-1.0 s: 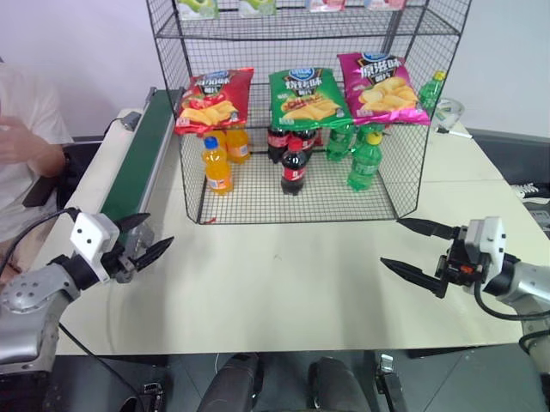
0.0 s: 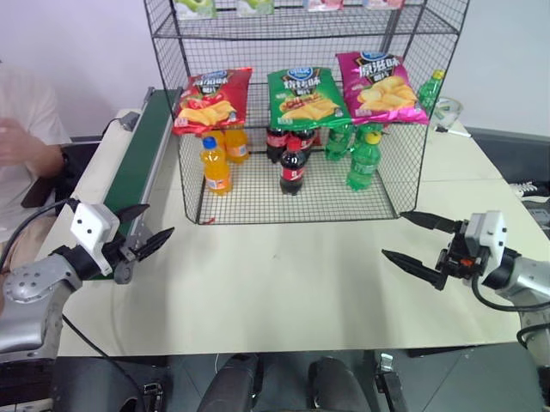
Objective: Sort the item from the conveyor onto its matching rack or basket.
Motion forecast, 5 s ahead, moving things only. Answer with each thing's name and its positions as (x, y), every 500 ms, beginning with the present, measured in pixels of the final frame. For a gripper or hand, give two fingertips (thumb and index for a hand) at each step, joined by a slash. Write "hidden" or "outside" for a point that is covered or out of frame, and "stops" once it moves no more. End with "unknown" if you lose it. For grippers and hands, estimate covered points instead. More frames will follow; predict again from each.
red chip bag: (214, 101) (214, 101) (214, 101) (85, 81) (123, 70) (152, 89) (155, 109) (145, 126) (138, 144) (132, 165) (120, 191)
left gripper: (150, 204)/(175, 227) (150, 203)/(175, 225) (150, 199)/(176, 221) (152, 196)/(178, 219) (157, 205)/(182, 226) (151, 217)/(178, 237) (128, 232)/(156, 254) (83, 254)/(112, 279) (47, 268)/(78, 292) (46, 262)/(76, 286) (61, 265)/(88, 288)
right gripper: (400, 214)/(382, 251) (406, 197)/(383, 230) (408, 194)/(383, 226) (401, 199)/(379, 233) (349, 219)/(340, 260) (333, 221)/(327, 264) (330, 221)/(325, 263) (327, 225)/(323, 266) stops
hand on the left: (1, 121)/(0, 131) (2, 109)/(0, 122) outside outside outside outside outside outside outside outside outside
hand on the right: outside outside (192, 103)/(210, 140) (48, 23)/(58, 51) (114, 51)/(122, 68) (146, 92)/(154, 109) (122, 135)/(131, 153) (72, 199)/(71, 217) (40, 237)/(33, 256) outside outside

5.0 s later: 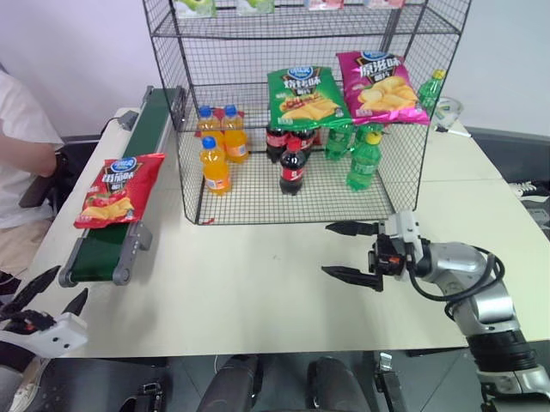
red chip bag: (120, 191) (107, 223) (105, 235) (103, 245) (117, 211) (154, 153) (184, 108) (200, 86) (207, 92) (214, 95) (209, 97)
left gripper: (61, 265)/(88, 288) (64, 264)/(92, 286) (77, 262)/(94, 277) (92, 259)/(95, 267) (107, 213)/(107, 220) (135, 149)/(137, 156) (168, 103)/(170, 109) (188, 83)/(191, 88) (198, 85)/(201, 93) (198, 82)/(207, 102) (193, 88)/(212, 116)
right gripper: (325, 227)/(321, 268) (325, 225)/(321, 265) (326, 226)/(321, 266) (326, 226)/(321, 268) (341, 197)/(324, 233) (364, 171)/(330, 198) (359, 162)/(321, 189) (343, 161)/(307, 190) stops

